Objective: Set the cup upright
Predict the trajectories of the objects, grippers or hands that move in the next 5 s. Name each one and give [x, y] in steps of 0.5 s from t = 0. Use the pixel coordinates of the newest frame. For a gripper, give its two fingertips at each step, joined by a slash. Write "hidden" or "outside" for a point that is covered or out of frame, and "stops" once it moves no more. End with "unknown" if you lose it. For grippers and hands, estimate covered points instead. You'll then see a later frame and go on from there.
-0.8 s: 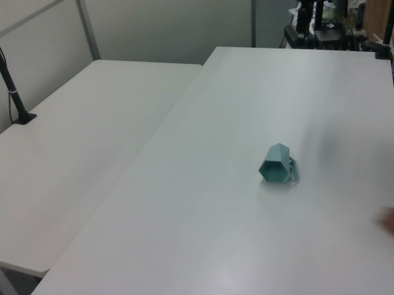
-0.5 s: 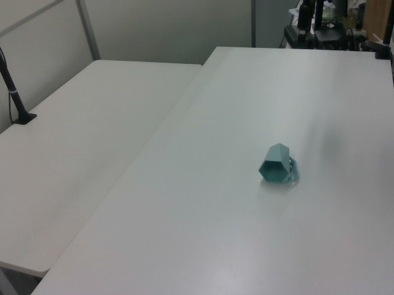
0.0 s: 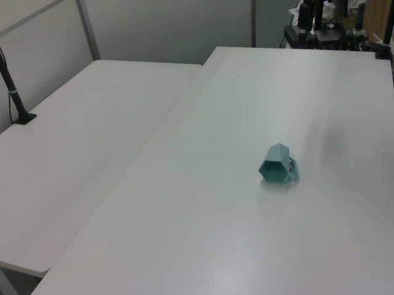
teal faceted cup: [278, 163] [278, 163] [278, 163] [278, 163] [278, 163] [278, 163] [278, 163] [278, 163] [278, 163] [276, 160] [272, 145]
gripper: [308, 30]/[302, 39] [298, 49]/[290, 63] [282, 75]/[274, 99] [280, 107]/[272, 137] [280, 128]/[274, 160] [276, 138]/[270, 170] [275, 144]/[270, 174] [274, 151]/[272, 166] [275, 150]/[275, 155] [276, 149]/[275, 154] [273, 134]/[272, 137]

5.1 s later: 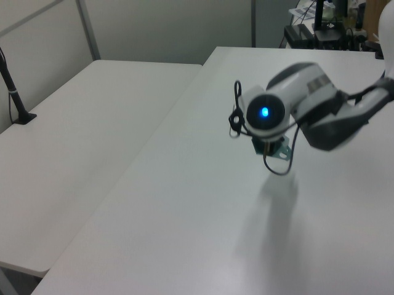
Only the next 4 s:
teal faceted cup: [271, 141] [268, 108] [283, 87] [285, 99] [288, 110] [283, 116] [281, 121] [283, 123] [284, 124]
gripper: [272, 129]/[272, 133] [269, 97]/[268, 100] [287, 77]/[286, 78] [292, 92]/[290, 93] [295, 103]/[294, 104] [290, 108]/[288, 109] [287, 114]/[286, 115] [290, 112]/[284, 116] [293, 94]/[282, 103]

